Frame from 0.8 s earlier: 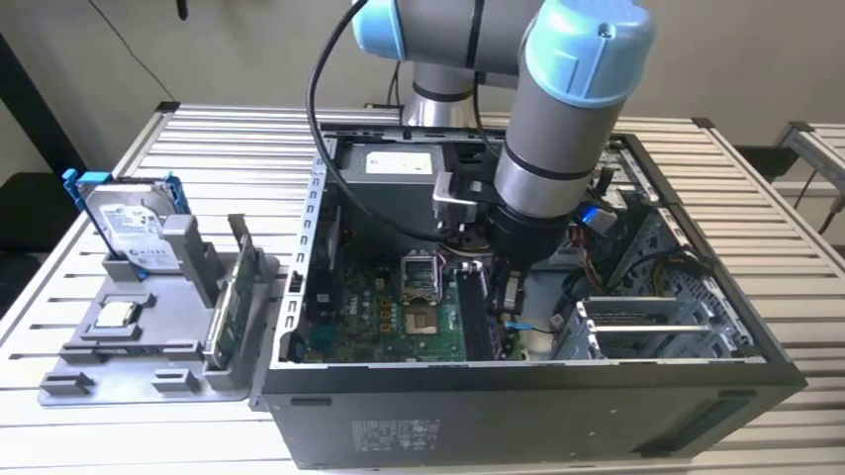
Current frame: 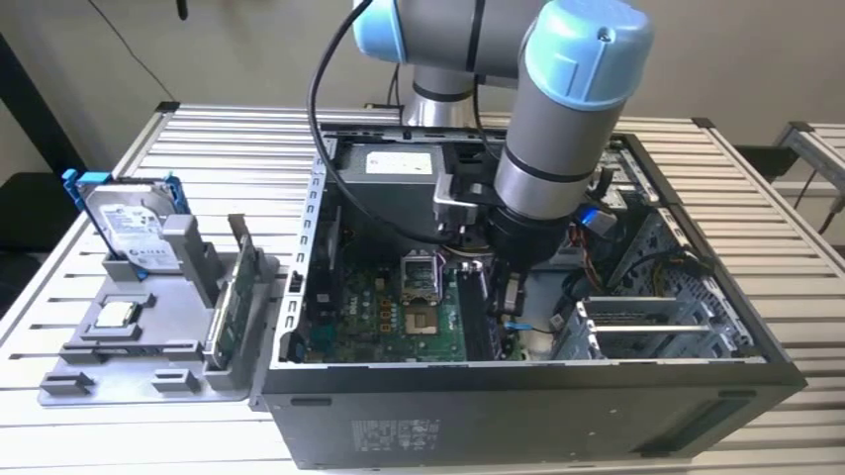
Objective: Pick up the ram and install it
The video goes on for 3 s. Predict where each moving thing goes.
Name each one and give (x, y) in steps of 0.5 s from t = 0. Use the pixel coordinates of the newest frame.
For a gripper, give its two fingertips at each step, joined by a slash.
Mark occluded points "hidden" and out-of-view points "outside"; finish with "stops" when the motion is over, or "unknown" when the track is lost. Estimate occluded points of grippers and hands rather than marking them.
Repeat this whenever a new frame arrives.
gripper: (494, 311)/(494, 311) (494, 313)/(494, 313) (495, 310)/(495, 310) (499, 299)/(499, 299) (503, 287)/(503, 287) (507, 275)/(507, 275) (510, 267)/(510, 267)

